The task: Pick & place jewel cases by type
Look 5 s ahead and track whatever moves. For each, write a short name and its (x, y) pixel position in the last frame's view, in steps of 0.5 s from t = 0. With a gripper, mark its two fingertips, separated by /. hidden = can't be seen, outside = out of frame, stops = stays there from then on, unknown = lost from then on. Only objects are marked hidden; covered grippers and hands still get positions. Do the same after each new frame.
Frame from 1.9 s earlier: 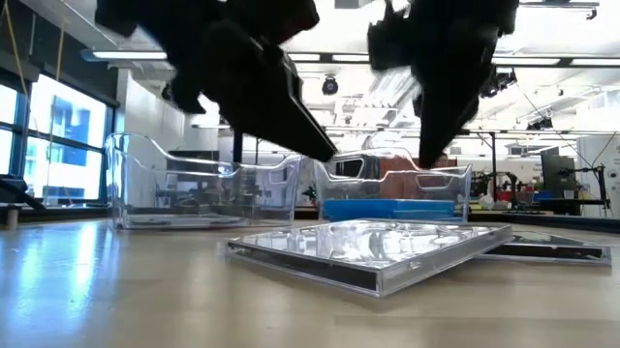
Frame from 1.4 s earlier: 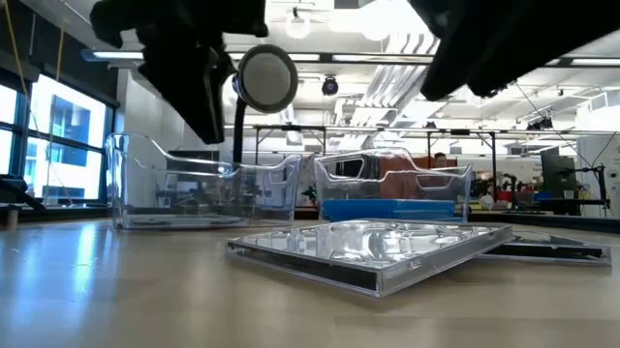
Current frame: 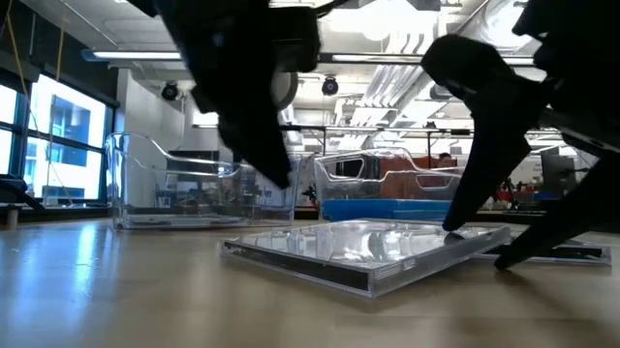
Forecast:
clear and black CD jewel case: (366, 249) (349, 248) (356, 247) (344, 195) (325, 201) (311, 196) (303, 192) (299, 189) (294, 186) (281, 162) (231, 113)
robot's left gripper: (286, 168)/(287, 151) (299, 209)/(308, 192) (317, 202)/(326, 177) (333, 187)/(342, 155) (337, 185)/(346, 151) (336, 177)/(342, 140) (292, 103)/(290, 59) (261, 34)/outside (240, 4)/outside outside outside
robot's right gripper: (496, 271)/(455, 237) (474, 261)/(439, 228) (444, 254)/(415, 225) (404, 205)/(387, 177) (403, 216)/(389, 196) (377, 199)/(374, 194) (375, 193)/(373, 189) (374, 195)/(368, 186) (369, 187)/(367, 184) (353, 166)/(351, 163) (291, 122)/(291, 118)

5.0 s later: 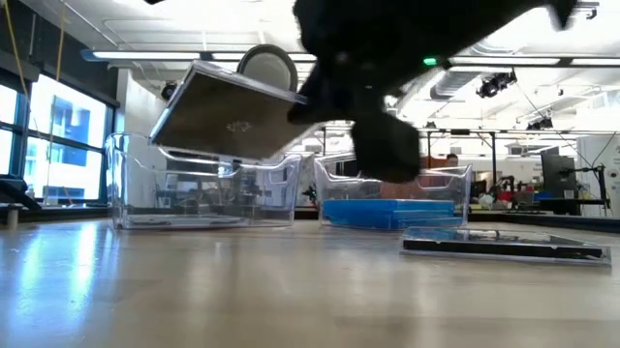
clear and black CD jewel case: (231, 113) (216, 120) (211, 147) (192, 124) (178, 130) (183, 162) (184, 181) (184, 181) (184, 182) (192, 208) (194, 215)
robot's right gripper: (291, 122)/(291, 118) (253, 113)/(253, 110) (252, 145)/(251, 142) (232, 124)/(232, 122) (222, 136)/(222, 133) (218, 161)/(218, 157) (220, 167)/(219, 156) (206, 163)/(206, 149) (208, 161)/(209, 147) (196, 155)/(197, 143) (191, 78)/(194, 71)

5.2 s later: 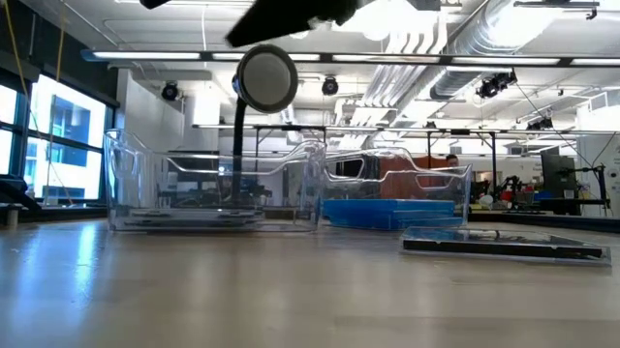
clear and black CD jewel case: (504, 246) (504, 246) (504, 246) (503, 246) (499, 246) (457, 249) (399, 253) (395, 254) (393, 254) (412, 252) (420, 251)
robot's left gripper: outside outside (207, 39)/(197, 13) (235, 81)/(240, 65) (301, 122)/(317, 97) (335, 185)/(352, 169) (316, 196)/(325, 174) (197, 218)/(135, 197) (251, 218)/(249, 219) (298, 235)/(298, 235) (316, 248)/(316, 248)
robot's right gripper: (222, 44)/(224, 41) (393, 72)/(381, 70) (489, 171)/(472, 160) (580, 245)/(550, 230) (579, 250)/(546, 233) (561, 268)/(522, 249) (431, 163)/(407, 157) (448, 157)/(448, 167) (460, 221)/(468, 232) (457, 232)/(464, 252) (455, 223)/(460, 244)

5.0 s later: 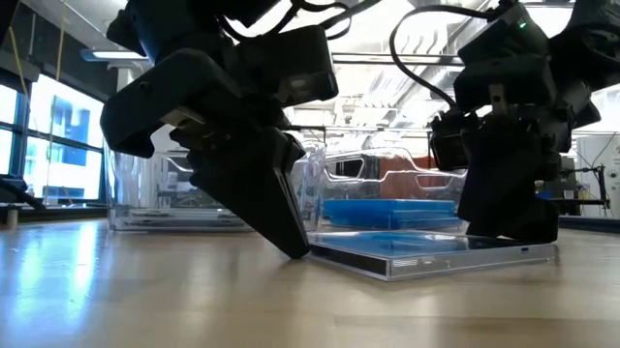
clear and black CD jewel case: (420, 251) (434, 248) (397, 228) (417, 246) (430, 252) (470, 258) (500, 257) (486, 243) (476, 235) (479, 235) (481, 237)
robot's left gripper: (316, 248)/(316, 248) (309, 258)/(309, 258) (315, 256)/(315, 256) (326, 252)/(326, 252) (328, 252)/(327, 253) (284, 269)/(273, 267) (240, 208)/(230, 203) (292, 200)/(287, 192) (280, 194)/(275, 175) (354, 141)/(368, 72) (359, 199)/(385, 140)
robot's right gripper: (455, 223)/(460, 244) (472, 193)/(474, 218) (426, 164)/(429, 187) (449, 200)/(457, 222) (473, 230)/(484, 252) (479, 233)/(484, 253) (486, 224)/(481, 240) (458, 177)/(451, 198) (467, 178)/(458, 199) (466, 182)/(456, 200) (467, 187)/(457, 204)

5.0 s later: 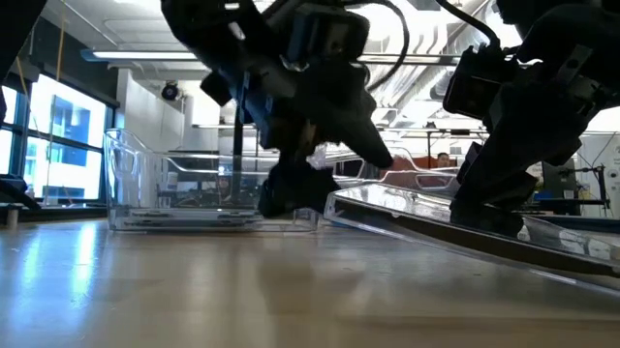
clear and black CD jewel case: (481, 237) (480, 224) (475, 232) (480, 217) (436, 159) (406, 40) (378, 8) (343, 31) (295, 37) (273, 100) (264, 100)
robot's left gripper: (359, 199)/(385, 140) (399, 190)/(423, 122) (398, 175)/(404, 155) (402, 130)/(403, 120) (371, 90)/(371, 81) (371, 11)/(370, 1) (364, 11)/(363, 3) (340, 53)/(339, 47) outside (274, 73)/(273, 70) (258, 60)/(258, 58)
robot's right gripper: (467, 187)/(457, 204) (464, 182)/(454, 200) (447, 138)/(437, 162) (448, 85)/(433, 116) outside outside outside outside outside outside outside

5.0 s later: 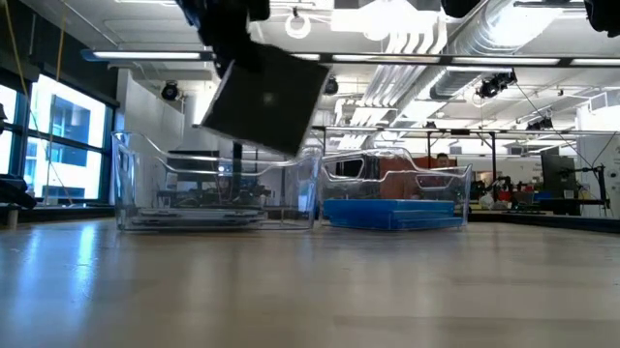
clear and black CD jewel case: (199, 215) (189, 214) (185, 214) (181, 214) stops
clear and black CD jewel case: (265, 100) (237, 109) (214, 126) (192, 145) (173, 166) (178, 206) stops
clear plastic bin: (215, 188) (201, 188) (198, 188) stops
robot's left gripper: (262, 56)/(262, 54) (232, 68)/(232, 67) (187, 62)/(186, 62) (188, 93)/(188, 91) (189, 137)/(185, 130) (200, 109)/(196, 101) (189, 75)/(192, 62) outside (138, 39)/(128, 24) (132, 49)/(118, 36) (129, 68)/(113, 58)
robot's right gripper: outside outside outside outside outside outside outside outside outside (492, 3)/(479, 16) (511, 38)/(498, 48)

